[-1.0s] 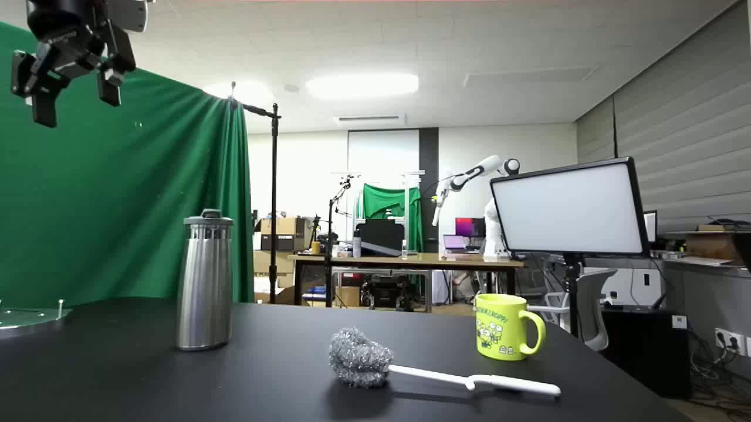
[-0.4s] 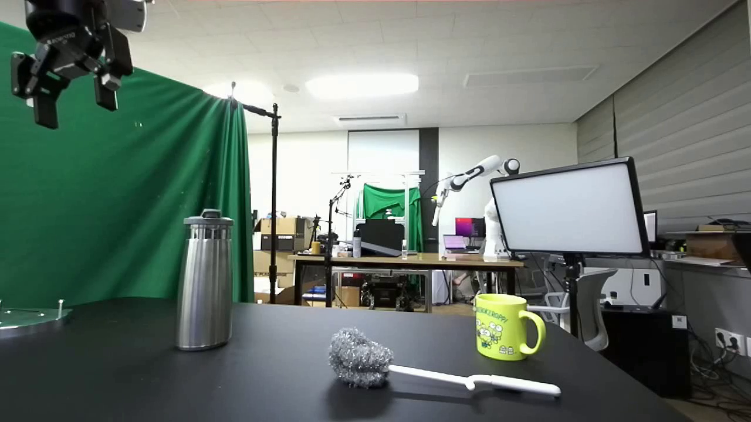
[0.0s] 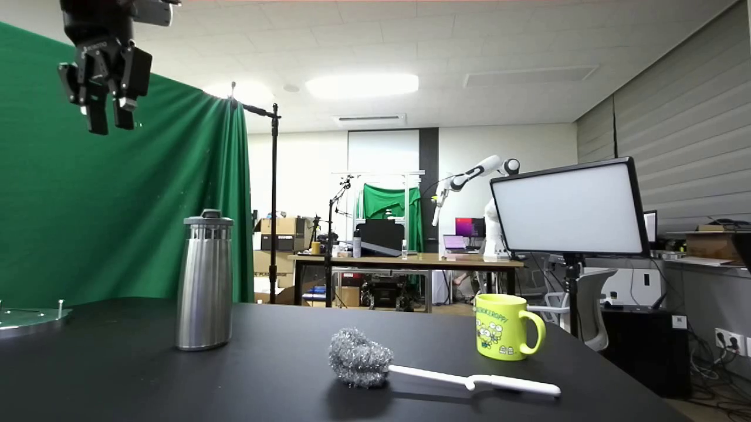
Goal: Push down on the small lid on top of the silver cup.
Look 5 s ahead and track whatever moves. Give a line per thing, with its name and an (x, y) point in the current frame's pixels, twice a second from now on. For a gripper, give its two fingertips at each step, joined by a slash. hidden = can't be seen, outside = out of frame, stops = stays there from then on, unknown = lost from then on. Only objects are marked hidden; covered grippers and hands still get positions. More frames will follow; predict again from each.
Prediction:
gripper: (126, 127)/(100, 131) (167, 141)/(166, 141) (187, 170)/(187, 170) (212, 163)/(211, 163) (219, 162)/(219, 162) (219, 161)/(219, 162) (217, 171)/(217, 171) (226, 191)/(226, 191) (213, 203)/(212, 203) stops

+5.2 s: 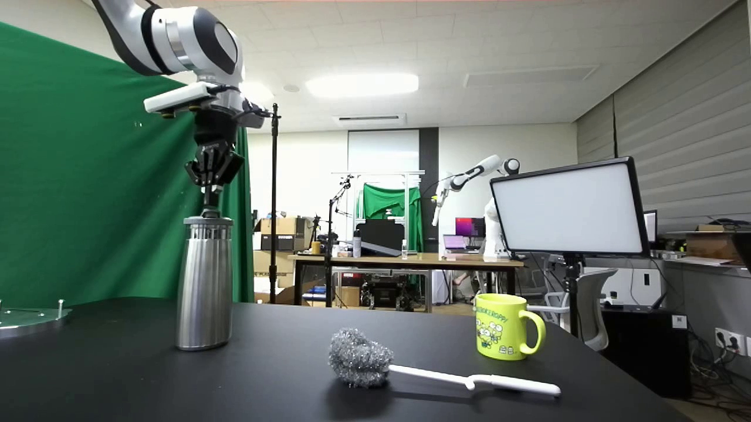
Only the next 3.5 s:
gripper: (212, 206)/(212, 206) (212, 211)/(212, 211) (212, 214)/(212, 214) (213, 214)/(212, 214) (217, 209)/(217, 209) (223, 180)/(223, 180) (230, 170)/(216, 173) (239, 161)/(209, 167)

